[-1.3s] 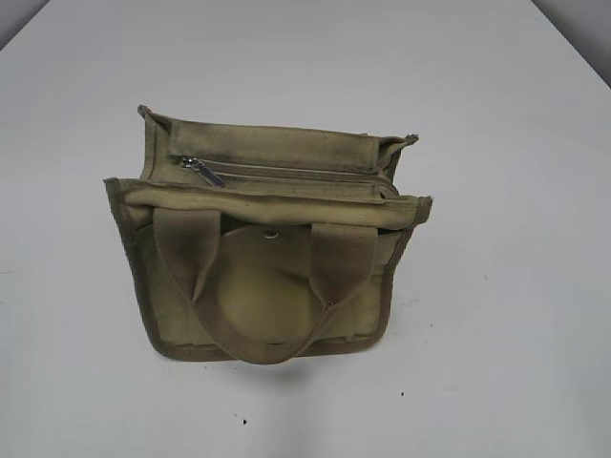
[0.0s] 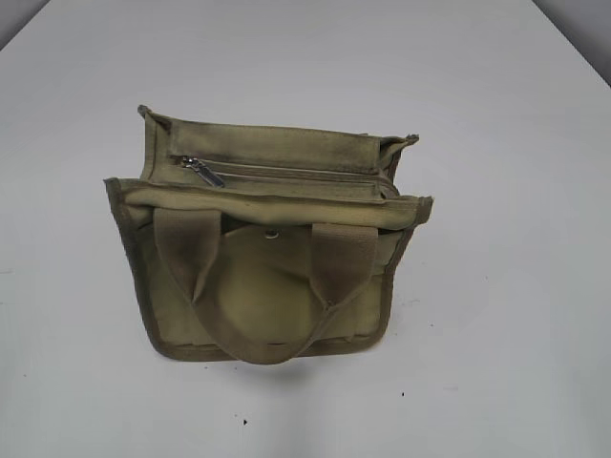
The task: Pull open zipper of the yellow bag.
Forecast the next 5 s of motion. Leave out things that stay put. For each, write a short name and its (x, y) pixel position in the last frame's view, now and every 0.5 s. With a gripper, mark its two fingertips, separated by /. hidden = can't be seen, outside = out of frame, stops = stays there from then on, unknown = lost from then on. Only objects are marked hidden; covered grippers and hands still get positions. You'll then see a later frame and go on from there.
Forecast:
yellow canvas bag: (267, 239) (267, 239) (267, 239) (267, 239) (266, 237) (271, 236) (273, 236) (275, 235) stops
robot's left gripper: outside outside (35, 136)/(54, 114) (157, 150)/(179, 132) (191, 146)/(211, 128) (205, 130)/(207, 129) (209, 124)/(211, 122) (213, 123)/(214, 121) (216, 124)/(217, 122) stops
robot's right gripper: outside outside (541, 192)/(598, 146) (399, 174)/(443, 126) (292, 187)/(327, 131) (215, 161)/(234, 124) (205, 171)/(222, 137) (214, 172)/(223, 147) (225, 170)/(225, 170) (294, 159)/(294, 159) (448, 187)/(448, 187)

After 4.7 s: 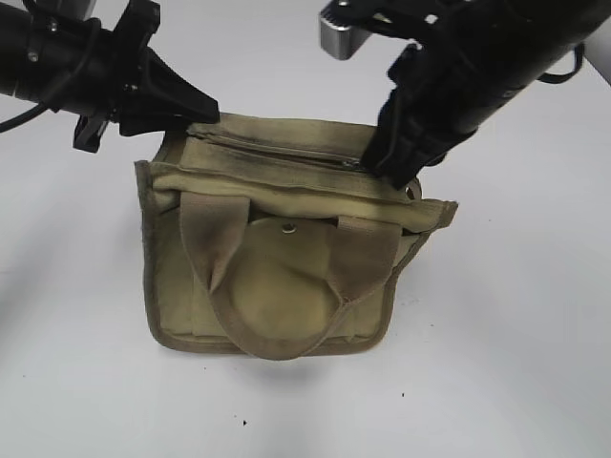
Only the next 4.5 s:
yellow canvas bag: (282, 234) (278, 235) (273, 236) stops
robot's left gripper: (219, 122)/(221, 120) (219, 123)/(220, 121) (167, 114)/(197, 90) outside outside stops
robot's right gripper: (368, 169)/(368, 169) (450, 193)/(451, 192) (481, 186)/(534, 161) outside outside stops

